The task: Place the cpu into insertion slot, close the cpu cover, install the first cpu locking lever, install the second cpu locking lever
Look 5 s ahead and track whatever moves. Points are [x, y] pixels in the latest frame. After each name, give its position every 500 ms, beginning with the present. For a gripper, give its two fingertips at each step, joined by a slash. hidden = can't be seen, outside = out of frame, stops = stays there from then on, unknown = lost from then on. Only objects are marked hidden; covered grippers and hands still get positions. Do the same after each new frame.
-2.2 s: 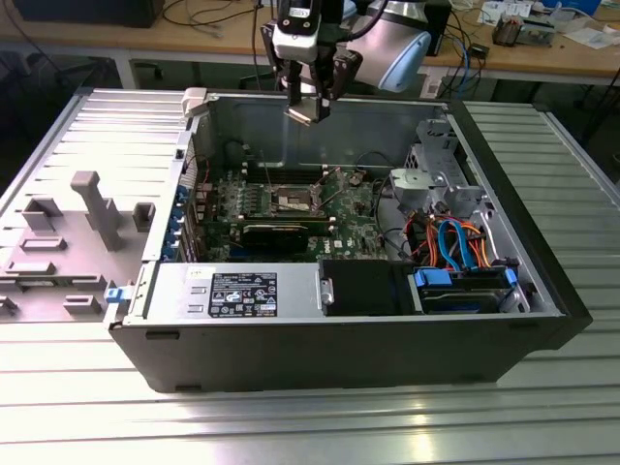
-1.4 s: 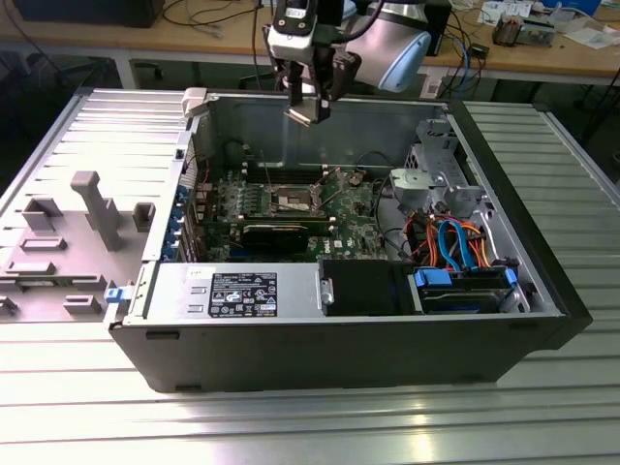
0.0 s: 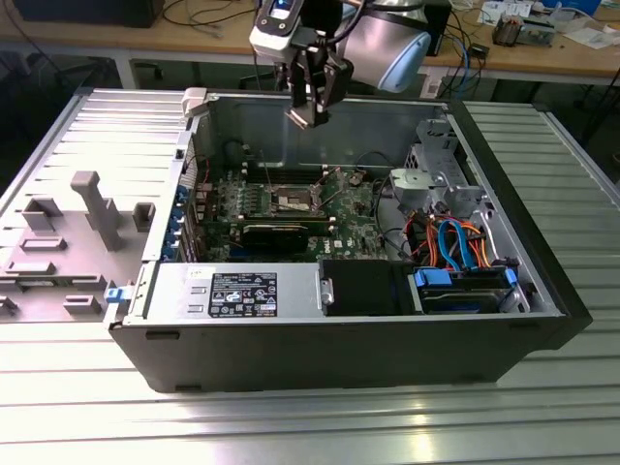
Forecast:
silver square CPU: [307, 115] [306, 117] [305, 119] [303, 121] [302, 125] [301, 129] [301, 131] [300, 133] [299, 135] [299, 140] [299, 148]
black two-finger gripper: [298, 106]/[317, 125] [299, 107]/[315, 126] [299, 108]/[312, 128] [299, 110]/[307, 132] [301, 114]/[304, 137] [302, 119]/[301, 141] [302, 120]/[300, 143] [301, 122]/[299, 144] [300, 124]/[299, 146] [300, 130]/[299, 152] [300, 139]/[299, 159]

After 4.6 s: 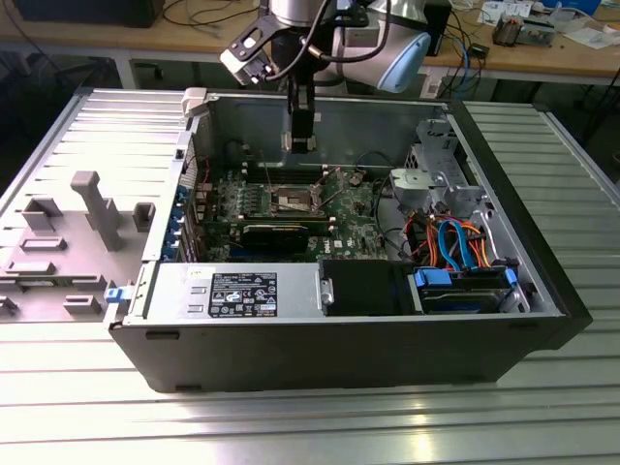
silver square CPU: [299, 141] [299, 150] [298, 157] [298, 162] [298, 167] [297, 172] [296, 179] [295, 182] [295, 188] [294, 192] [294, 193]
black two-finger gripper: [300, 132]/[299, 153] [300, 140]/[299, 161] [299, 147]/[298, 168] [299, 153]/[298, 173] [299, 158]/[298, 178] [298, 164]/[297, 183] [297, 170]/[296, 189] [296, 173]/[295, 193] [296, 179]/[295, 198] [295, 183]/[294, 202] [295, 185]/[294, 203]

